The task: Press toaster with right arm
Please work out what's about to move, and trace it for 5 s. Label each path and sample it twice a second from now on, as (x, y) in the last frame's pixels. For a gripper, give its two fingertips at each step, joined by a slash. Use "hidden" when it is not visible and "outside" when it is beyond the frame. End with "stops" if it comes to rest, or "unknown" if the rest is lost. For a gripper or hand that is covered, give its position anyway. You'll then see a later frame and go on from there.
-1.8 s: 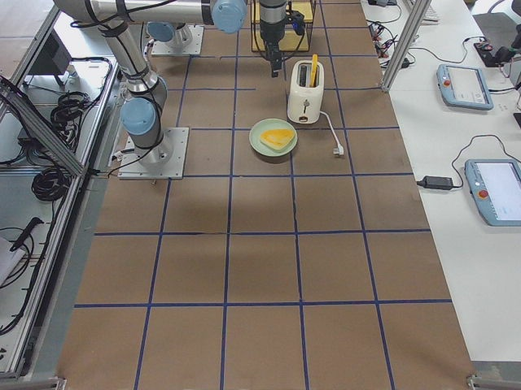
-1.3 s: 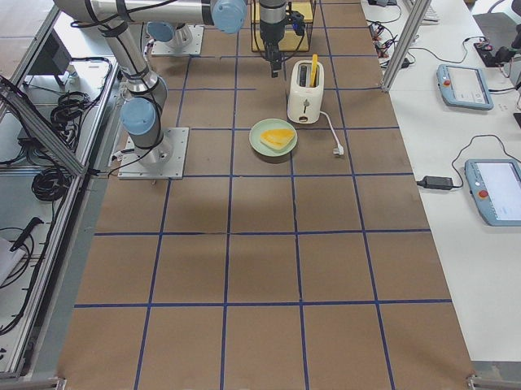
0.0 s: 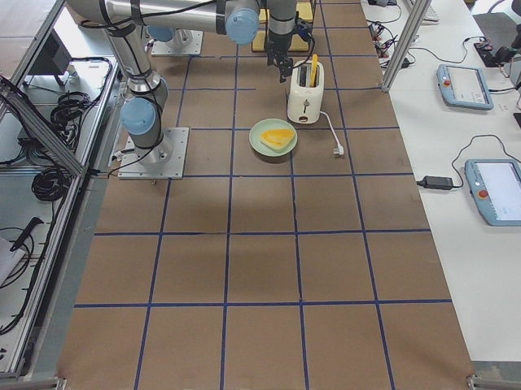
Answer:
black robot gripper: (282, 82)/(271, 66) (290, 84)/(274, 69) (298, 86)/(278, 72) (301, 88)/(280, 75) (304, 89)/(283, 77) (307, 92)/(287, 82) (308, 98)/(293, 90) (310, 105)/(300, 99) (311, 110)/(304, 105) (311, 113)/(305, 109) (311, 116)/(306, 112)

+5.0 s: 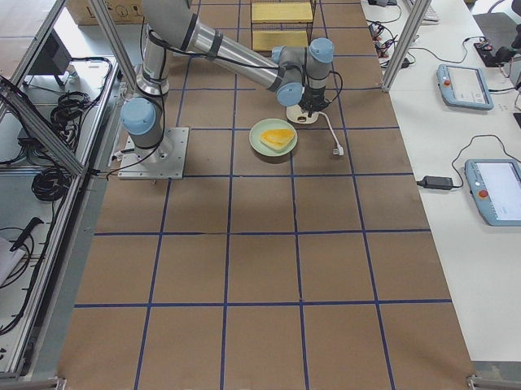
black robot gripper: (311, 116)/(306, 112) (312, 118)/(307, 114) (312, 120)/(308, 116) (312, 121)/(308, 117) (312, 122)/(308, 118) (312, 123)/(308, 119) (312, 123)/(308, 119) (315, 113)/(304, 109) (319, 101)/(300, 96) (306, 91)/(289, 81) (280, 81)/(275, 65)

